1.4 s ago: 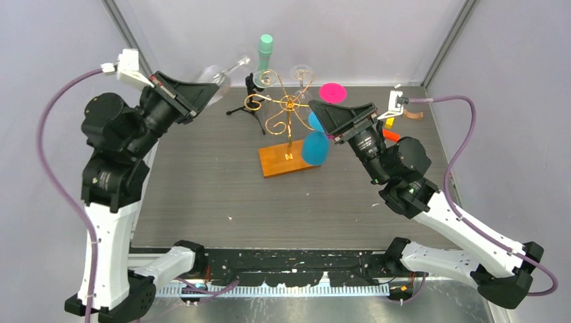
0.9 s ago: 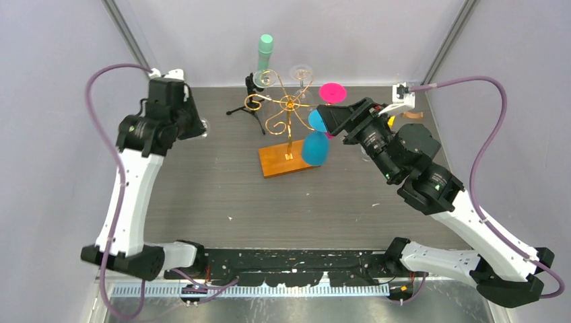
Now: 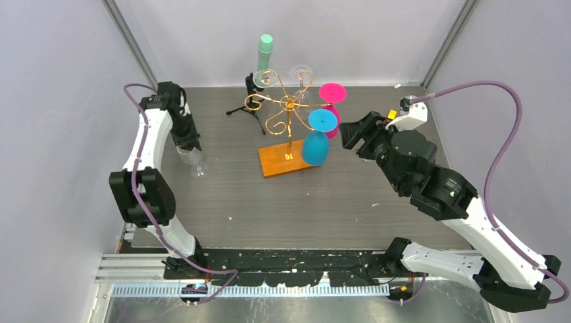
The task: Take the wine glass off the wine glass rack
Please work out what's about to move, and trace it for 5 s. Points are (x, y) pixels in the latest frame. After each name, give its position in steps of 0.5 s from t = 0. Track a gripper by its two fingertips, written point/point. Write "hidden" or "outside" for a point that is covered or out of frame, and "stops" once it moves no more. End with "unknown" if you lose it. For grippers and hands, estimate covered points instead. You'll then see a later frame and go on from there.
blue wine glass: (318, 140) (318, 140) (318, 140) (316, 140) (317, 140) (325, 137) (317, 138) (314, 131) (321, 124) (332, 130) (340, 135)
robot's left gripper: (197, 150)/(199, 149) (186, 139)/(204, 132) (174, 121)/(201, 110) (193, 129)/(215, 117) (203, 134)/(222, 122) (203, 134)/(222, 123) (203, 133)/(222, 122) (203, 133)/(222, 122) (204, 134)/(222, 122) (207, 133)/(224, 121) (221, 134)/(232, 125)
robot's right gripper: (341, 124)/(361, 129) (341, 129)/(361, 134) (342, 120)/(364, 129) (330, 111)/(342, 120) (329, 116)/(331, 118) (329, 114)/(330, 115) (323, 113)/(323, 113) (317, 108)/(317, 108) (325, 101)/(325, 101) (342, 104)/(343, 104) (352, 117)/(352, 117)

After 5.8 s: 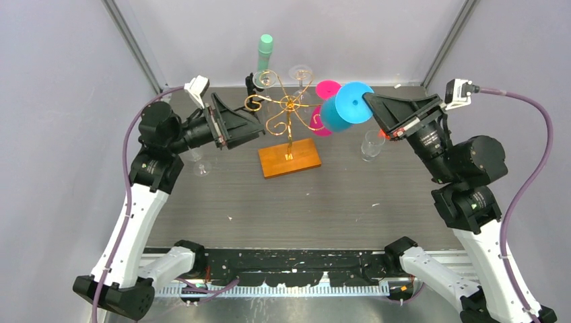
blue wine glass: (344, 107) (310, 91) (302, 93) (291, 94) (251, 97) (209, 125) (217, 154) (221, 158) stops
robot's left gripper: (259, 134)/(263, 125) (280, 110)/(276, 97) (276, 95)/(274, 94) (268, 93)/(267, 93) (235, 89)/(235, 89) (211, 126)/(212, 126) (229, 143)/(229, 143) (230, 150)/(231, 149) (226, 148)/(235, 147) (206, 130)/(233, 123) (203, 133)/(231, 127)
robot's right gripper: (364, 93)/(364, 93) (343, 74)/(343, 74) (343, 74)/(343, 74) (341, 75)/(332, 82) (342, 89)/(339, 102) (350, 98)/(354, 110) (349, 102)/(355, 113) (354, 105)/(360, 116) (353, 107)/(359, 118) (341, 100)/(354, 113) (341, 84)/(353, 97)

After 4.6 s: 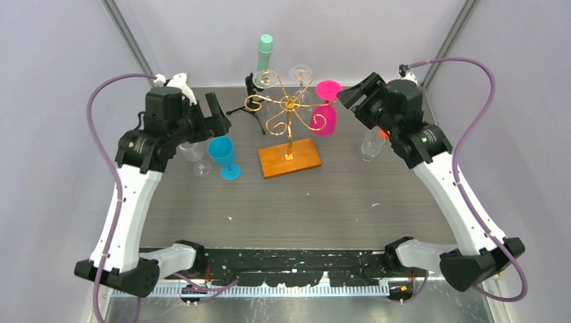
pink wine glass: (325, 110) (325, 110) (326, 109) (322, 110) (326, 109) (330, 110) (327, 116) (316, 112) (334, 107) (350, 112) (346, 149)
robot's left gripper: (201, 129)/(230, 123) (204, 135)/(232, 130) (205, 138)/(232, 133) (205, 139)/(233, 135) (205, 139)/(233, 135) (205, 139)/(232, 135) (204, 140)/(232, 135) (204, 140)/(232, 136) (203, 141)/(231, 137) (210, 141)/(236, 139) (242, 162)/(255, 158)
robot's right gripper: (340, 94)/(354, 107) (337, 83)/(347, 94) (335, 85)/(337, 87) (332, 84)/(334, 88) (331, 85)/(331, 86) (336, 85)/(336, 85) (334, 91)/(335, 91) (323, 87)/(323, 87) (331, 77)/(331, 77) (366, 83)/(366, 84) (363, 134)/(363, 134)

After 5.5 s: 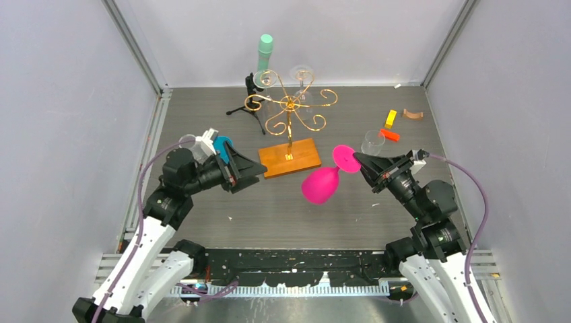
pink wine glass: (327, 178) (323, 172) (322, 174) (316, 178) (282, 183) (228, 184) (193, 187) (186, 187) (187, 183) stops
robot's left gripper: (259, 179)/(266, 167) (289, 188)/(294, 177) (309, 183)/(309, 179) (304, 178)/(304, 178) (281, 184)/(282, 184) (232, 189)/(233, 189) (197, 185)/(197, 185) (195, 182)/(198, 180) (175, 171)/(198, 160) (180, 155)/(207, 143) (198, 136)/(222, 126)
robot's right gripper: (354, 154)/(354, 154) (354, 149)/(353, 150) (358, 153)/(357, 153) (361, 155)/(352, 162) (372, 158)/(370, 169) (371, 150)/(377, 162) (367, 136)/(375, 149) (367, 125)/(379, 137) (367, 117)/(381, 128) (338, 78)/(353, 89) (311, 62)/(323, 70)

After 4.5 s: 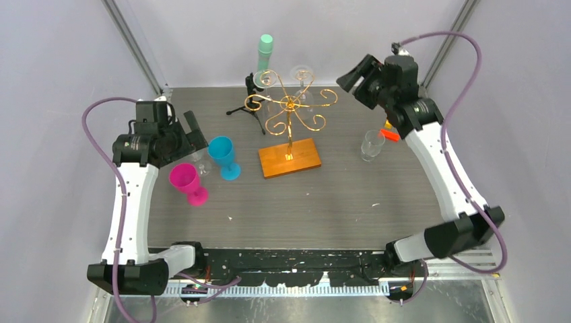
robot's left gripper: (179, 156)/(206, 143) (197, 137)/(221, 126) stops
robot's right gripper: (339, 81)/(354, 91) (312, 61)/(324, 70) (303, 62)/(310, 67) (301, 69)/(305, 72) (303, 70)/(304, 71) (303, 69)/(304, 70) (301, 64)/(305, 69) (302, 65)/(303, 67) (304, 64)/(304, 65) (309, 61)/(310, 61) (298, 68)/(299, 68)

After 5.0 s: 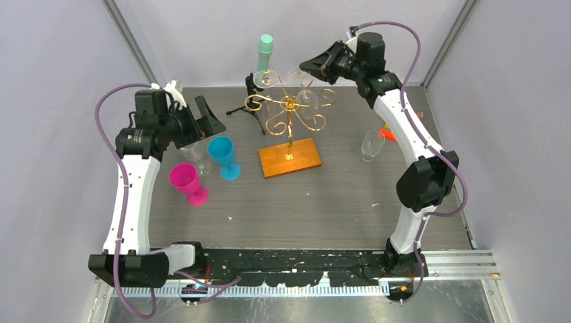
clear wine glass: (304, 92) (295, 83) (300, 81) (321, 85) (340, 103) (345, 139) (339, 161) (335, 166) (335, 167) (320, 142) (312, 111)
robot's left gripper: (200, 137)/(224, 127) (200, 137)/(224, 127) (202, 137)/(225, 127) (213, 136)/(233, 128) (251, 145)/(269, 145) (285, 153)/(298, 166) (330, 153)/(341, 175) (341, 149)/(347, 159) (347, 157)/(348, 158) (327, 126)/(328, 127) (312, 89)/(313, 89)
robot's right gripper: (300, 67)/(300, 68) (290, 58)/(290, 58) (292, 49)/(292, 49) (322, 47)/(322, 47) (349, 70)/(349, 71) (354, 111)/(354, 112) (349, 137)/(349, 138) (347, 138)/(347, 138) (347, 132)/(346, 141) (357, 125)/(352, 142) (338, 126)/(333, 137)

